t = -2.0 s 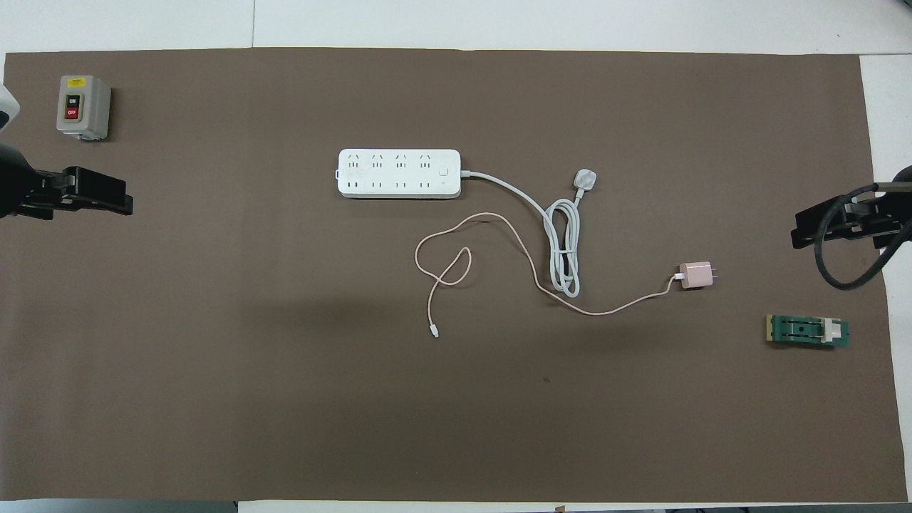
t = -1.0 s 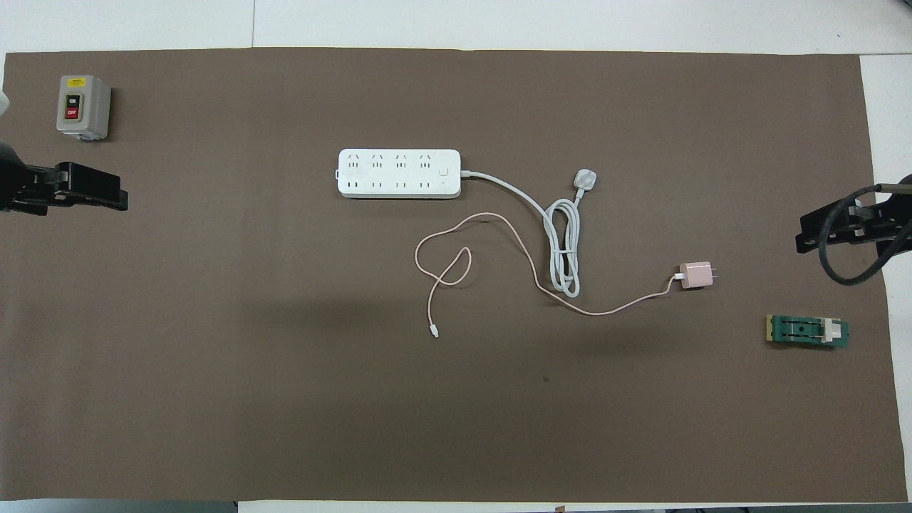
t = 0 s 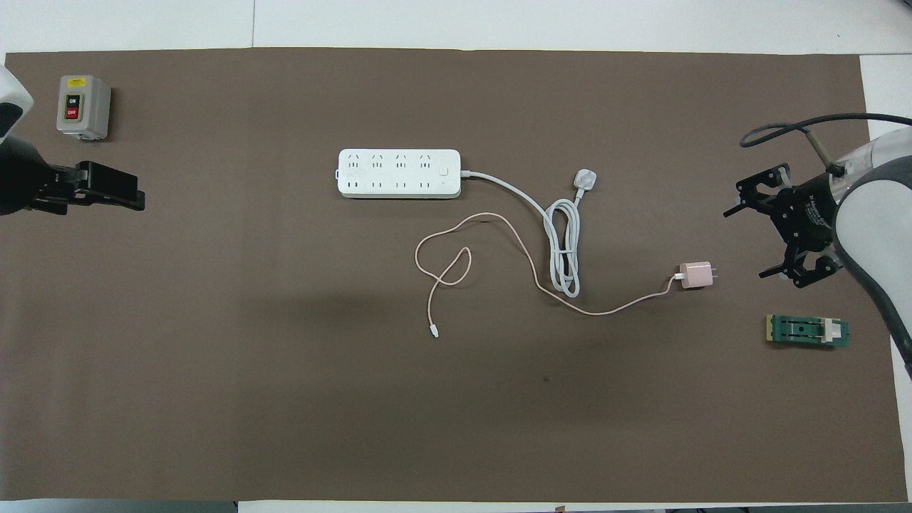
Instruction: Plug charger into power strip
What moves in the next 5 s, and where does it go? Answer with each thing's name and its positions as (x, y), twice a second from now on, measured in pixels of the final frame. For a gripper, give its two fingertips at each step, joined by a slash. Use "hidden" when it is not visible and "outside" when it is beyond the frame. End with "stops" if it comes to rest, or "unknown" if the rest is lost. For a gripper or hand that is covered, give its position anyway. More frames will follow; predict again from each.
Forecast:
pink charger with cable: (695, 275) (695, 275) (695, 275) (695, 275) (695, 275) (695, 275) (695, 271) (682, 252) (626, 229) (570, 225) (512, 228)
robot's left gripper: (134, 201)/(61, 206) (205, 182)/(150, 195) (244, 137)/(223, 172) (265, 106)/(273, 148) (302, 165)/(317, 189) (339, 226)/(355, 239) (386, 244)/(400, 256) (390, 240)/(398, 253) stops
robot's right gripper: (762, 270)/(729, 215) (738, 273)/(726, 219) (724, 279)/(711, 227) (705, 290)/(691, 242) (703, 298)/(689, 251) (703, 301)/(689, 253) (699, 293)/(689, 259) (688, 261)/(682, 236) (624, 243)/(620, 216) (572, 243)/(568, 214) (513, 244)/(511, 214)

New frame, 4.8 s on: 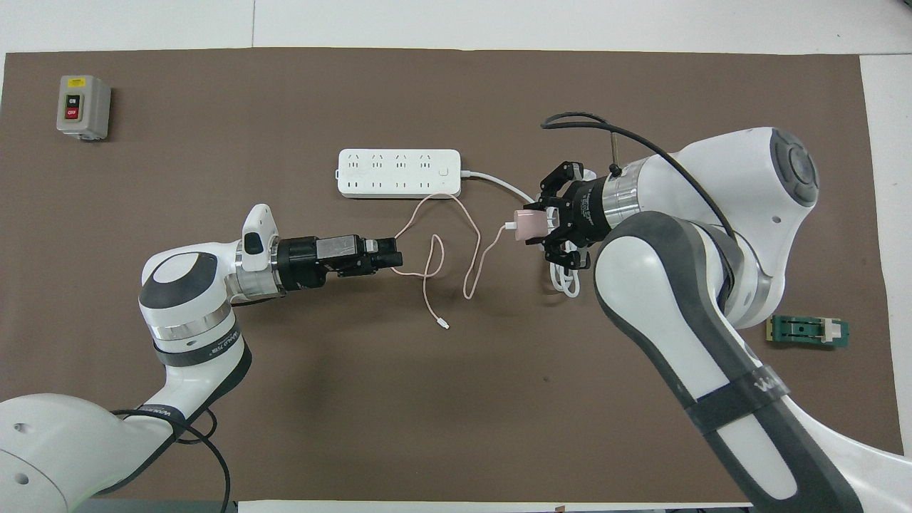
pink charger with cable: (532, 224) (485, 234) (448, 259) (418, 248) (412, 242) (410, 241) (409, 241) (409, 241) (399, 230) (387, 216) (336, 211)
robot's left gripper: (394, 243)/(400, 256) (393, 243)/(399, 255) (391, 237)/(396, 248) (397, 238)/(402, 249) (397, 238)/(401, 248) (395, 234)/(396, 243) (392, 232)/(393, 241) (401, 235)/(401, 239) (400, 235)/(400, 237) (381, 212)/(382, 215) (349, 202)/(349, 207)
robot's right gripper: (530, 240)/(528, 210) (482, 251)/(481, 221) (449, 275)/(445, 247) (419, 262)/(415, 234) (412, 256)/(409, 229) (410, 256)/(407, 229) (409, 256)/(407, 229) (409, 257)/(407, 229) (409, 256)/(406, 228) (422, 265)/(417, 209) (518, 250)/(492, 199)

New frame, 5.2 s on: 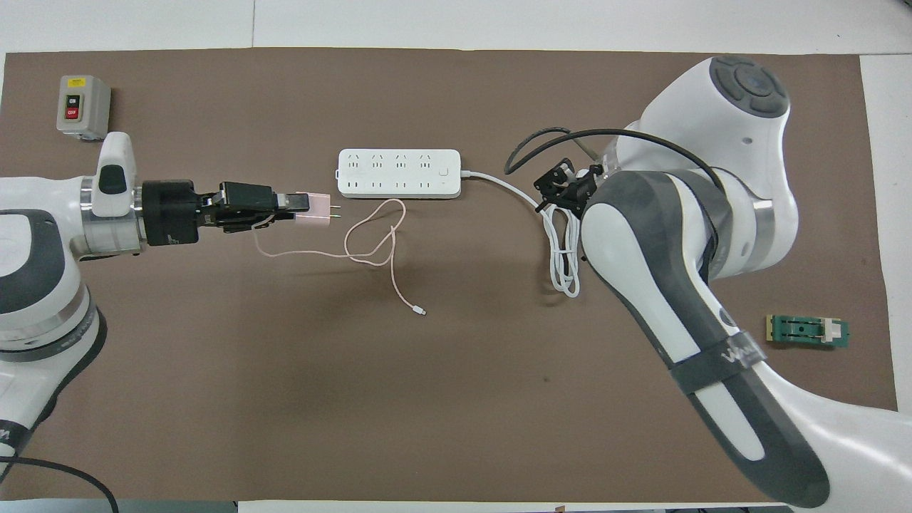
pink charger with cable: (312, 209) (146, 254) (74, 275) (70, 271) (64, 272) (103, 253) (150, 220) (242, 179) (309, 166) (333, 169) (341, 166)
robot's left gripper: (311, 200)/(308, 206) (149, 244)/(141, 249) (72, 268)/(54, 275) (68, 258)/(45, 263) (60, 255)/(36, 271) (79, 251)/(59, 273) (141, 204)/(129, 227) (234, 160)/(230, 181) (308, 157)/(307, 176) (321, 163)/(322, 180) (330, 154)/(332, 172)
robot's right gripper: (582, 252)/(540, 209) (704, 244)/(646, 219) (781, 250)/(713, 234) (817, 256)/(746, 237) (837, 254)/(766, 237) (857, 232)/(787, 231) (858, 235)/(788, 234) (864, 238)/(793, 237) stops

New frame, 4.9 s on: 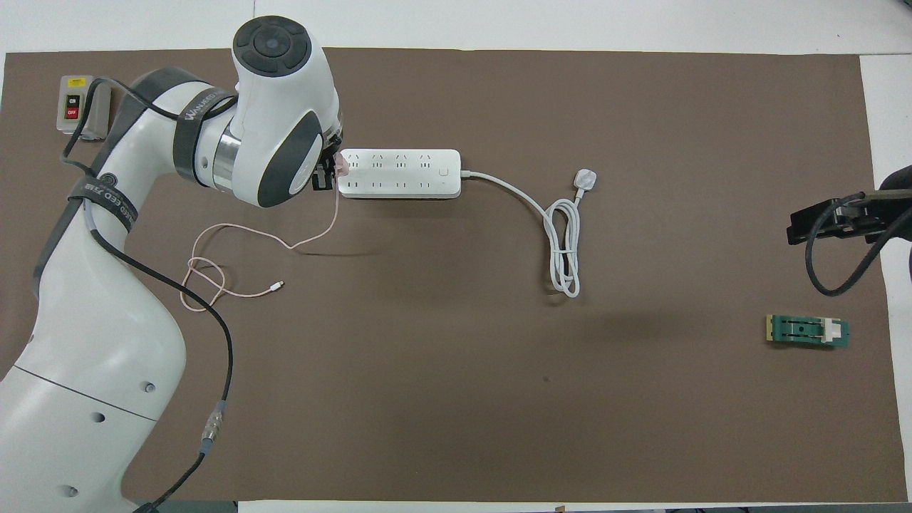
pink charger with cable: (339, 165) (345, 167) (349, 172) (351, 175) stops
robot's left gripper: (327, 155)/(329, 172) (334, 156)/(336, 174) (337, 160)/(338, 177) (343, 164)/(344, 181) stops

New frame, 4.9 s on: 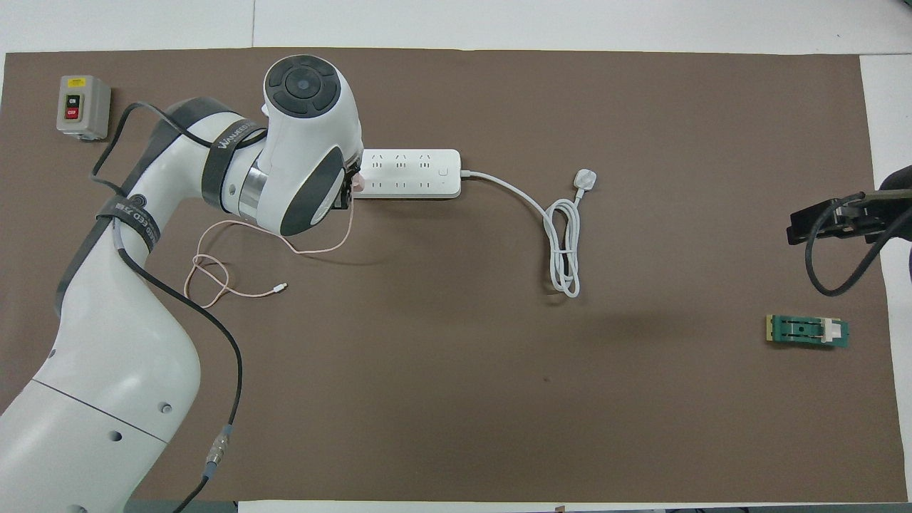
robot's left gripper: (345, 170)/(345, 188) (345, 170)/(345, 187) (345, 171)/(344, 188) (344, 174)/(344, 192) (344, 174)/(343, 192) (344, 174)/(343, 192) (343, 173)/(342, 191) (345, 171)/(344, 188) (345, 171)/(344, 188) (327, 148)/(320, 194) (170, 115)/(135, 170)

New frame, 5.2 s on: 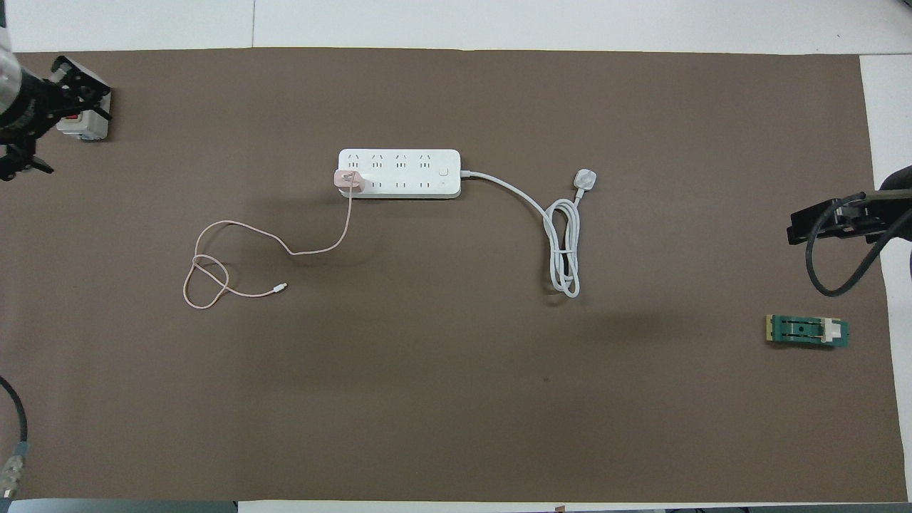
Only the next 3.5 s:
robot's left gripper: (94, 116)/(40, 165) outside (85, 215)/(4, 228) (109, 229)/(27, 237) (124, 214)/(46, 222) (124, 231)/(46, 239) (120, 241)/(40, 244) (120, 245)/(40, 245)

